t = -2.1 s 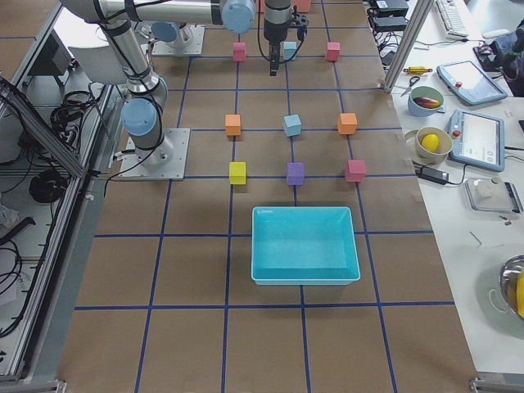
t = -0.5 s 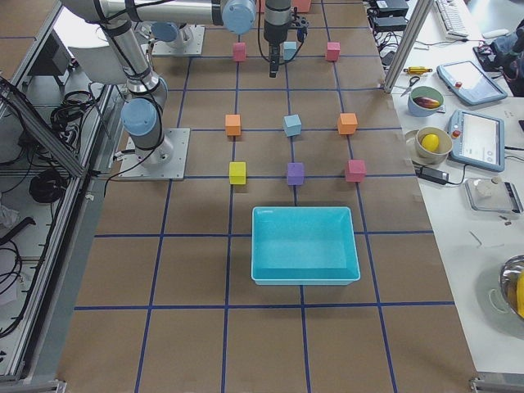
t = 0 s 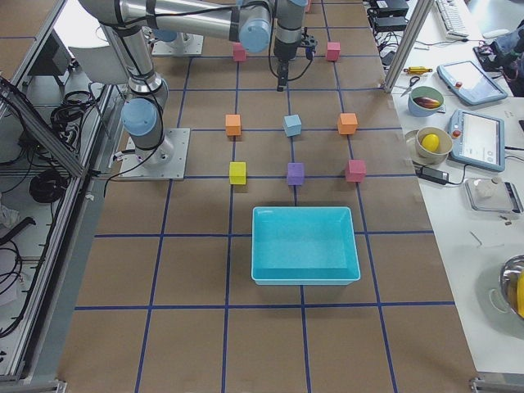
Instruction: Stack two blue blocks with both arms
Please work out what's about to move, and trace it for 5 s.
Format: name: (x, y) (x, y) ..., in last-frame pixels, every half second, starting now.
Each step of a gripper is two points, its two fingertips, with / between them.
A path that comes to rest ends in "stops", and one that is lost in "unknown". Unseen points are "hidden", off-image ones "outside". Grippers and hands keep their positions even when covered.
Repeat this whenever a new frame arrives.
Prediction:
light blue block: (292, 125) (292, 125) (292, 125) (292, 125) (292, 125) (289, 119) (279, 101) (270, 92) (262, 89) (253, 85) (250, 84)
robot's left gripper: outside/(284, 5) (288, 4)/(289, 14) (294, 10)/(295, 21) (296, 11)/(297, 21) (295, 12)/(296, 23) (295, 13)/(297, 24) (291, 23)/(292, 34) (291, 33)/(292, 44) (290, 38)/(291, 49) stops
robot's right gripper: (279, 73)/(279, 89) (295, 94)/(298, 110) (293, 108)/(298, 124) (290, 114)/(295, 129) (287, 117)/(293, 132) (291, 121)/(293, 129) (283, 98)/(283, 107) (263, 80)/(262, 88) (253, 77)/(253, 85) (251, 79)/(250, 87) (248, 79)/(248, 87)

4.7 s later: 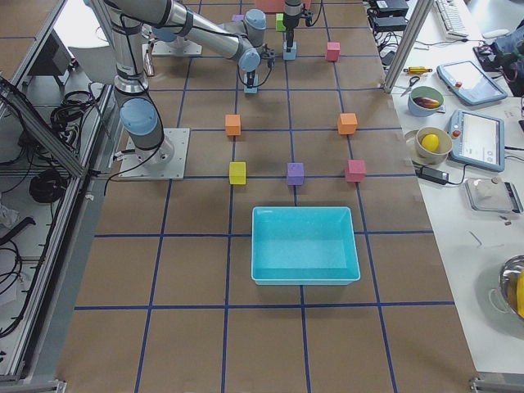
light blue block: (290, 51) (290, 51) (290, 51) (286, 49) (278, 47) (271, 45) (264, 51) (258, 57) (255, 62) (252, 66) (250, 71)
robot's left gripper: (290, 40)/(291, 51) (290, 39)/(291, 50) (290, 42)/(291, 52) (293, 39)/(294, 45) (283, 33)/(283, 38) (270, 39)/(270, 44) (263, 46)/(263, 52) (255, 54)/(255, 60) (252, 58)/(252, 65) (253, 63)/(252, 70) (252, 65)/(252, 71)
robot's right gripper: (250, 79)/(249, 87) (248, 78)/(248, 87) (252, 72)/(251, 86) (270, 63)/(268, 77) (291, 60)/(287, 75) stops

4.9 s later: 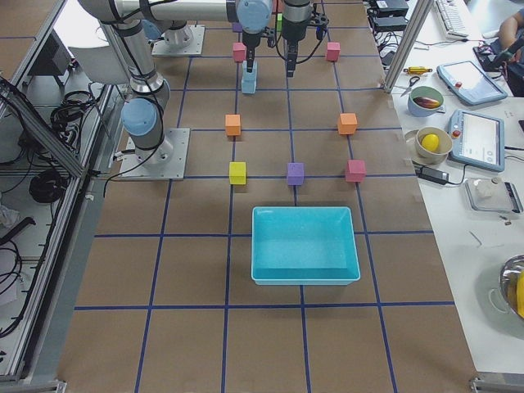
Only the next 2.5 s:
robot's left gripper: (252, 64)/(252, 71) (252, 63)/(251, 74) (262, 51)/(261, 63) (278, 14)/(278, 24) outside outside

